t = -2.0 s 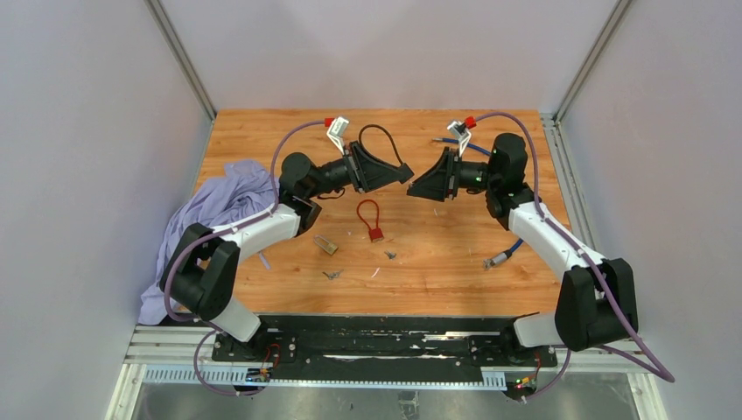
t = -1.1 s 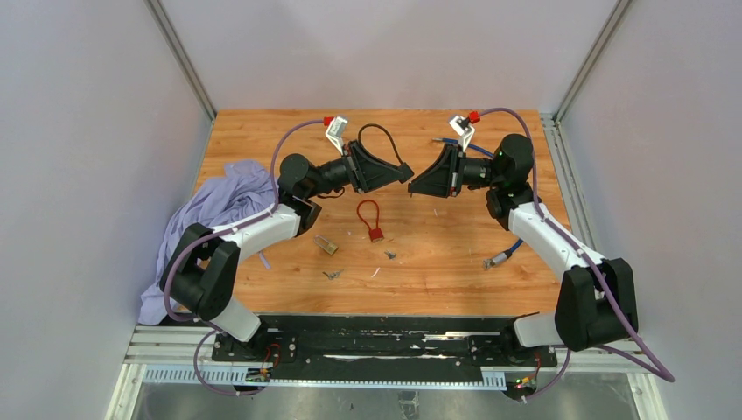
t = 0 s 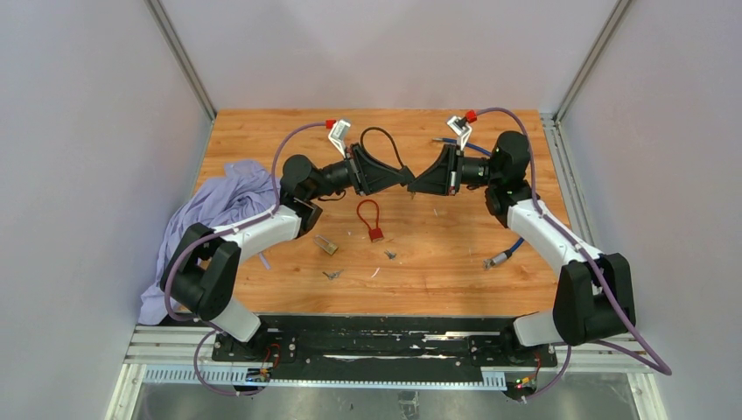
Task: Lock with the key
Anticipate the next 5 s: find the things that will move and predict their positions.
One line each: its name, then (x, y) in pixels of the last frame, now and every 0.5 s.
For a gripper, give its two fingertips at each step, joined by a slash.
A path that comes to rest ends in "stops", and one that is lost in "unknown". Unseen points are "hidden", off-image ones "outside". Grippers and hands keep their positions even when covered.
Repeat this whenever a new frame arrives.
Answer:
robot's right gripper: (408, 185)/(408, 184) (409, 187)/(410, 186) (409, 193)/(411, 191) (417, 193)/(425, 184) (411, 185)/(413, 182) (410, 186)/(411, 185) (414, 186)/(415, 185) (411, 187)/(414, 182) (409, 191)/(411, 188) stops

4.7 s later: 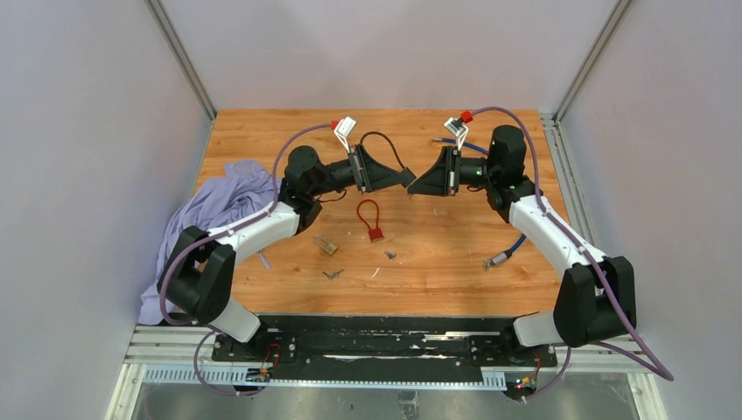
black cable padlock: (390, 161) (388, 167) (386, 171) (385, 178) (382, 186) (380, 191) (380, 191) (379, 191) (379, 188) (374, 168) (371, 152)
small silver keys: (410, 193) (410, 199) (409, 203) (408, 212) (405, 217) (403, 220) (402, 220) (402, 220) (401, 219) (397, 196) (397, 180)
robot's left gripper: (405, 177)/(406, 177) (403, 180)/(404, 183) (402, 182)/(402, 186) (401, 189)/(401, 194) (399, 195)/(398, 201) (395, 199)/(394, 206) (395, 199)/(394, 205) (394, 199)/(393, 204) (393, 198)/(392, 203) (383, 166)/(384, 169) (386, 168)/(387, 167)
robot's right gripper: (408, 189)/(408, 188) (408, 193)/(408, 193) (406, 196)/(406, 196) (404, 207)/(404, 206) (400, 214)/(400, 213) (399, 217)/(399, 217) (399, 219)/(398, 218) (399, 218)/(399, 217) (399, 217)/(399, 216) (403, 217)/(404, 208) (412, 201)/(418, 190)

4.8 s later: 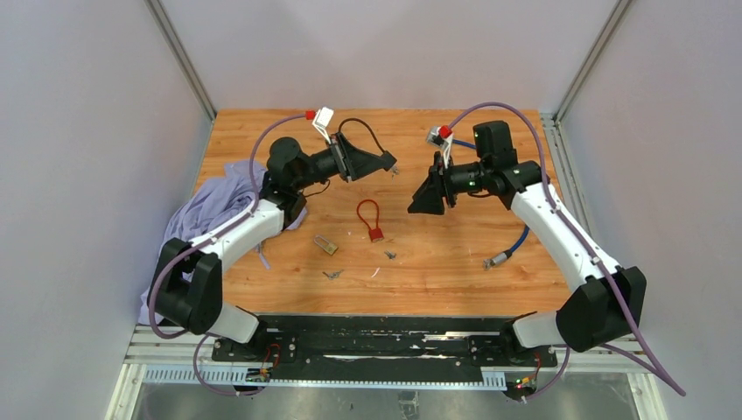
black cable padlock: (370, 145) (372, 157) (374, 166) stops
small silver keys: (394, 172) (397, 184) (397, 192) stops
robot's left gripper: (384, 160)/(386, 160) (387, 180)/(389, 177) (387, 181)/(389, 177) (387, 181)/(388, 177) (387, 179)/(389, 176) (387, 179)/(389, 176) (386, 178)/(388, 175) (387, 179)/(388, 176) stops
robot's right gripper: (409, 208)/(413, 198) (407, 196)/(414, 184) (396, 195)/(404, 186) (393, 189)/(401, 184) (390, 192)/(395, 189) (393, 186)/(395, 186) (393, 187)/(395, 186) (394, 188)/(396, 187) (394, 190)/(397, 188) (396, 190)/(398, 189) (399, 194)/(401, 192)

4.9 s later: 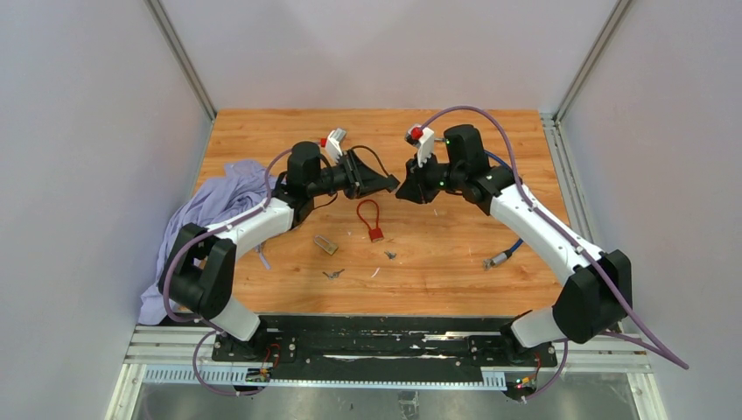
black cable padlock: (376, 171) (369, 168) (362, 165) (361, 166) (362, 168) (361, 169) (360, 170) (359, 171) (359, 171) (363, 171) (368, 171)
small silver keys: (399, 195) (392, 191) (385, 187) (384, 189) (384, 191) hidden hidden hidden hidden hidden (390, 193)
robot's left gripper: (388, 183)/(390, 180) (381, 182)/(384, 180) (373, 178)/(375, 175) (376, 178)/(378, 174) (382, 181)/(383, 177) stops
robot's right gripper: (398, 194)/(401, 191) (399, 199)/(400, 197) (398, 204)/(403, 198) (385, 193)/(393, 184) (386, 195)/(395, 183) (388, 187)/(394, 177) (388, 190)/(393, 182) (390, 188)/(392, 185) (390, 188)/(392, 186) (385, 196)/(393, 182) (402, 177)/(411, 169)

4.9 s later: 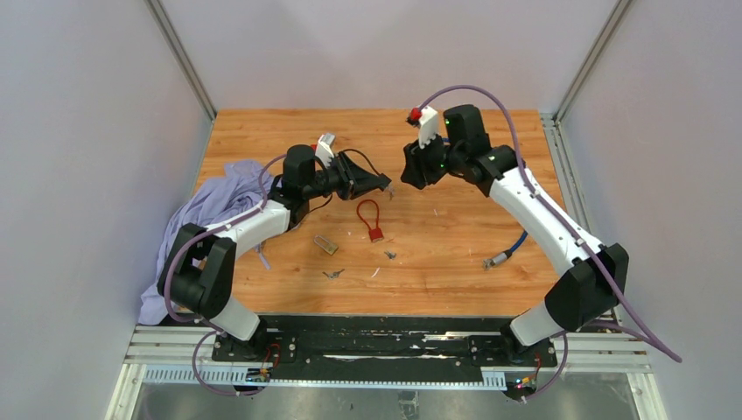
black cable padlock: (368, 171) (371, 171) (376, 167) (376, 167) (376, 167) (377, 162) (382, 162) stops
small silver keys: (390, 193) (394, 194) (396, 194) (397, 193) (398, 191) (401, 189) (407, 194) stops
robot's left gripper: (381, 184)/(383, 180) (385, 185)/(387, 182) (388, 181)/(390, 178) (389, 180)/(390, 177) (389, 181)/(390, 178) (393, 176)/(394, 175) (398, 178)/(399, 178) stops
robot's right gripper: (401, 178)/(412, 170) (391, 189)/(397, 185) (391, 191)/(394, 189) (393, 189)/(395, 189) (393, 189)/(395, 188) (397, 190)/(398, 189) (404, 188)/(403, 187) stops

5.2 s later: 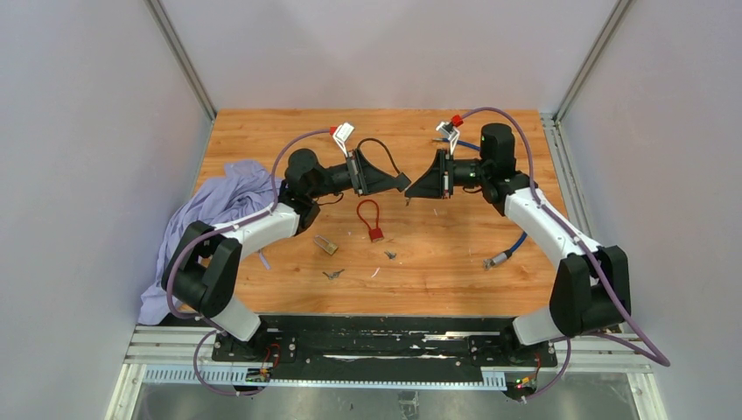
black cable padlock: (385, 166) (386, 168) (385, 171) (367, 159) (351, 145) (361, 156) (366, 167) stops
small silver keys: (407, 200) (408, 200) (407, 201) (391, 184) (379, 167) (388, 176) (392, 183) hidden hidden hidden hidden
robot's left gripper: (399, 181)/(400, 181) (399, 181)/(400, 181) (398, 184)/(399, 184) (392, 186)/(394, 186) (368, 156)/(370, 155) (376, 165)/(377, 163) (383, 181)/(384, 176) stops
robot's right gripper: (406, 192)/(406, 192) (406, 192)/(406, 192) (406, 197)/(407, 196) (403, 199)/(403, 199) (402, 213)/(402, 212) (398, 183)/(407, 170) (389, 197)/(397, 183) (393, 193)/(399, 181) (395, 190)/(399, 183) stops

